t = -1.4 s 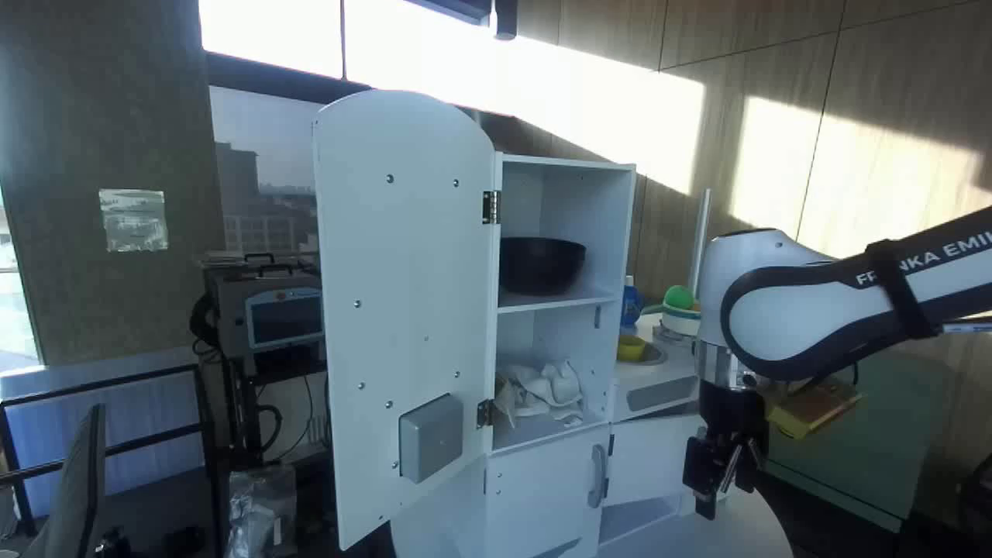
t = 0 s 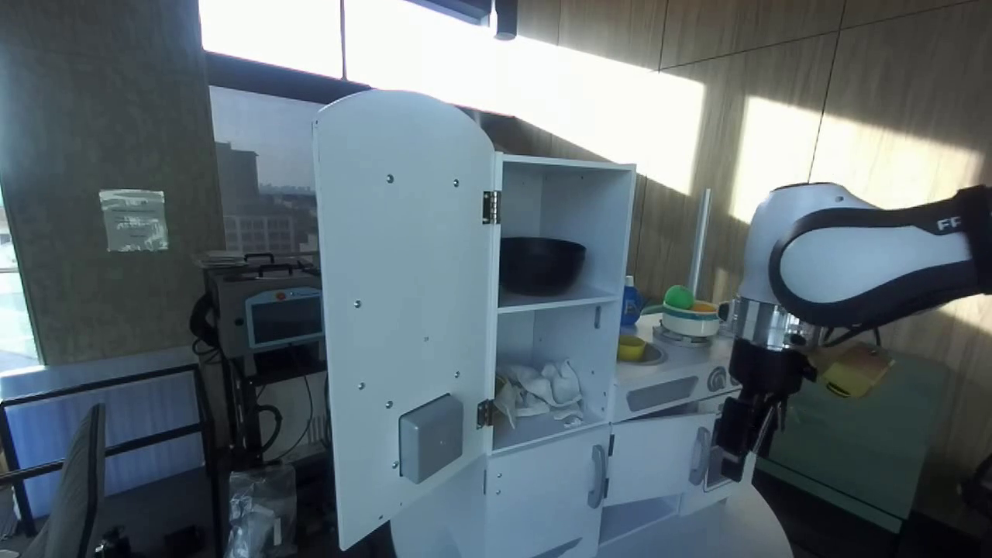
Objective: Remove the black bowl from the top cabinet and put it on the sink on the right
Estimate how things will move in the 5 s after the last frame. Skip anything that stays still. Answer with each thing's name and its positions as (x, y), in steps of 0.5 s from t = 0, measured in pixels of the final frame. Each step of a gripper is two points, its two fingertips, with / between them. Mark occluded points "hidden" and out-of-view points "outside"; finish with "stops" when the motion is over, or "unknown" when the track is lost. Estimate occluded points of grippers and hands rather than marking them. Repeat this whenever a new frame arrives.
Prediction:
gripper: (757, 452)/(731, 475) (799, 413)/(788, 431) (797, 422)/(786, 440) (745, 405)/(732, 429) (636, 302)/(610, 319) (612, 238)/(572, 237) (597, 268)/(549, 255) (596, 247)/(548, 225) (609, 261)/(562, 238) (594, 274)/(558, 257) (575, 273)/(566, 269)

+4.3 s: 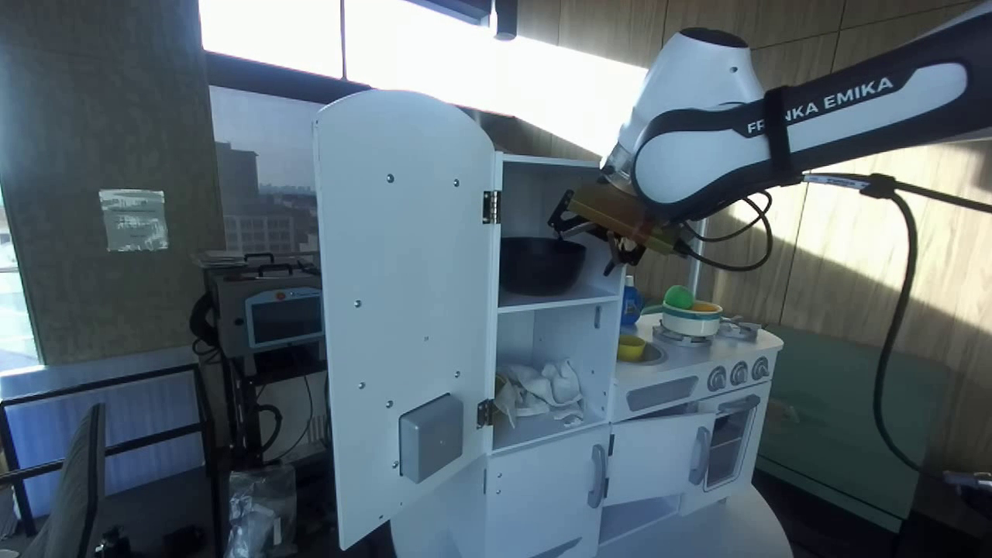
black bowl: (539, 265) (541, 267) (544, 269) (548, 273) (589, 295) (646, 317) (702, 332) (711, 337) (672, 332) (649, 326) (627, 324)
gripper: (606, 269)/(560, 247) (581, 272)/(560, 262) (578, 274)/(573, 272) (602, 278)/(597, 276) (653, 288)/(647, 287) (709, 304)/(702, 304) (773, 331)/(767, 330) (770, 329)/(764, 328) (712, 327)/(708, 326) (690, 325)/(686, 325) (664, 317)/(659, 317)

